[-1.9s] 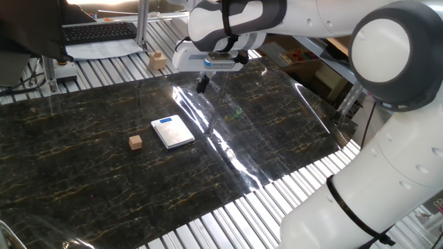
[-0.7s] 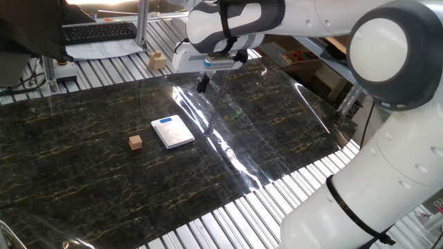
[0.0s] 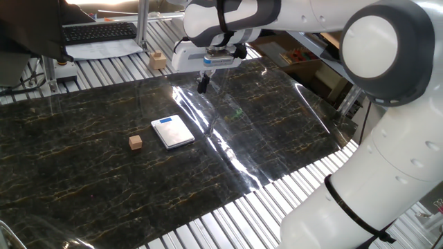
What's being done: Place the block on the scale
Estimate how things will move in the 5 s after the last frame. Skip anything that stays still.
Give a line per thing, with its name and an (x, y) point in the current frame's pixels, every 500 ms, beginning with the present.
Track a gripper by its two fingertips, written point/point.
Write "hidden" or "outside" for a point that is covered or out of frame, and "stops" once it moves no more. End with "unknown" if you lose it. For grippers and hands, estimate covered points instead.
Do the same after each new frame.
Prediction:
gripper: (201, 93)/(201, 93) (202, 93)/(202, 93) (203, 93)/(203, 93) (199, 96)/(199, 96) (191, 102)/(191, 102) (178, 114)/(178, 114) (173, 120)/(173, 120) (173, 120)/(173, 120) (171, 121)/(171, 121) (155, 130)/(155, 130) (149, 135)/(149, 135)

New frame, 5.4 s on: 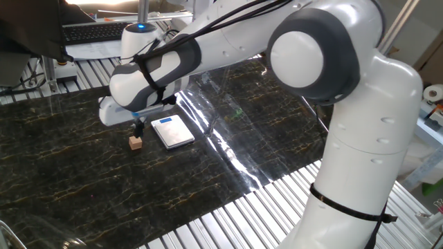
gripper: (140, 137)/(140, 137) (137, 133)/(137, 133) (137, 134)/(137, 134) (137, 134)/(137, 134) (137, 134)/(137, 134) (137, 134)/(137, 134) (150, 130)/(123, 136) (151, 129)/(124, 136) (151, 131)/(124, 137) stops

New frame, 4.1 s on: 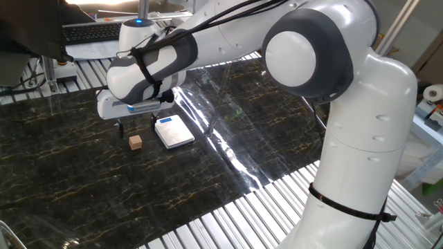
gripper: (151, 131)/(124, 137) (149, 130)/(123, 137) (148, 132)/(121, 139) (146, 134)/(120, 140) (146, 137)/(120, 143) (146, 138)/(120, 144) stops

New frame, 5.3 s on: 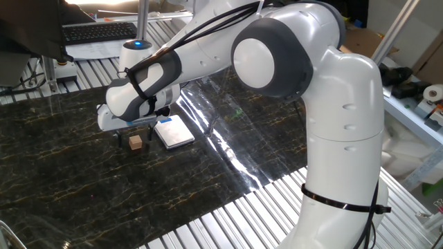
small wooden block: (136, 142) (136, 142) (136, 142) (136, 142) (136, 142) (136, 142) (136, 141) (135, 137) (136, 134) (143, 128) (156, 123)
gripper: (147, 140)/(122, 146) (147, 140)/(122, 146) (148, 140)/(122, 146) (148, 140)/(122, 146) (148, 140)/(122, 146) (148, 140)/(122, 146) (138, 140)/(130, 141) (138, 137)/(130, 139) (139, 133)/(131, 135) (145, 127)/(138, 129) (158, 122)/(151, 124)

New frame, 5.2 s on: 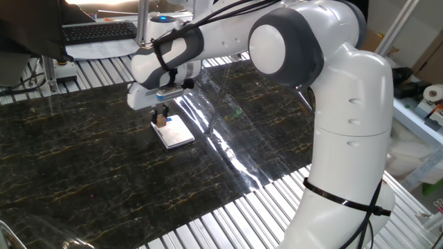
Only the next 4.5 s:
small wooden block: (161, 121) (164, 121) (169, 122) (171, 122) (173, 124) (174, 126) stops
gripper: (162, 121)/(155, 123) (166, 119)/(160, 121) (170, 123)/(164, 125) (172, 122)/(166, 124) (175, 123)/(168, 126) stops

